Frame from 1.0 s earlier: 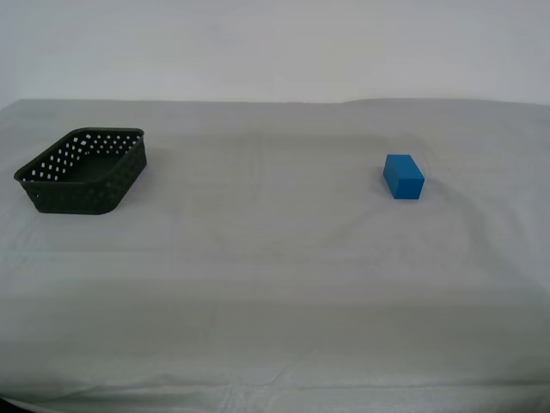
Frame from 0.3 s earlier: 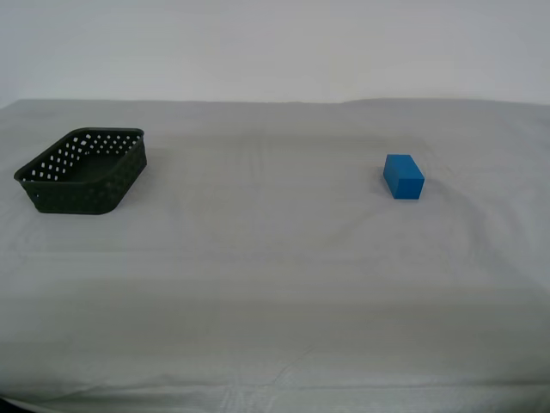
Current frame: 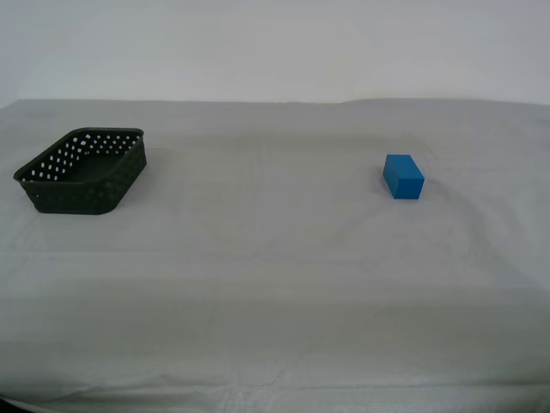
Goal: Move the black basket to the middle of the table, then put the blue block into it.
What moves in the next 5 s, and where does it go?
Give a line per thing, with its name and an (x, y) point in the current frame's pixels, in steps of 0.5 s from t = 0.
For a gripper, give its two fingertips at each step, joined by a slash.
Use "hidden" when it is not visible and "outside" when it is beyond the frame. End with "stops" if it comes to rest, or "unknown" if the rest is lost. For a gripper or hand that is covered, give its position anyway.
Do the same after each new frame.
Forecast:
black perforated basket: (84, 170) (84, 170) (84, 170) (84, 170) (84, 170) (88, 166) (127, 117) (242, 131) (259, 176) stops
left gripper: outside (28, 70)/(31, 68) (46, 132)/(49, 130) (17, 128)/(52, 131) (30, 183)/(58, 181) (51, 180)/(55, 178) (80, 131)/(84, 129) (197, 142)/(201, 140) (216, 178)/(225, 178) (206, 112)/(237, 109) (107, 33)/(143, 38)

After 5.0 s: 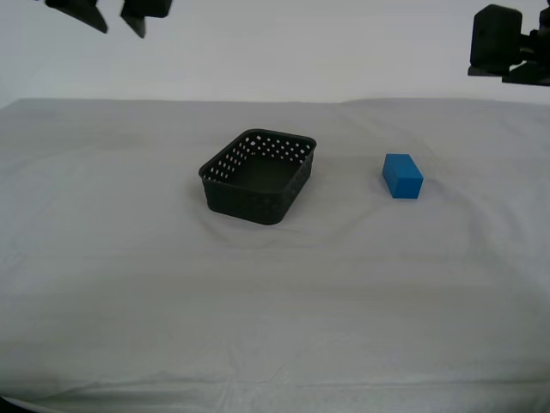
blue block: (402, 176) (402, 176) (402, 176) (395, 175) (333, 135) (268, 137) (270, 177) stops
left gripper: (107, 33)/(143, 38) (47, 69)/(84, 72) (50, 68)/(83, 71) (54, 68)/(83, 70) stops
right gripper: (468, 74)/(502, 81) (411, 127)/(446, 134) (386, 150)/(421, 156) (379, 168)/(409, 171) (319, 138)/(347, 143) (252, 115)/(283, 120) (250, 117)/(286, 124) stops

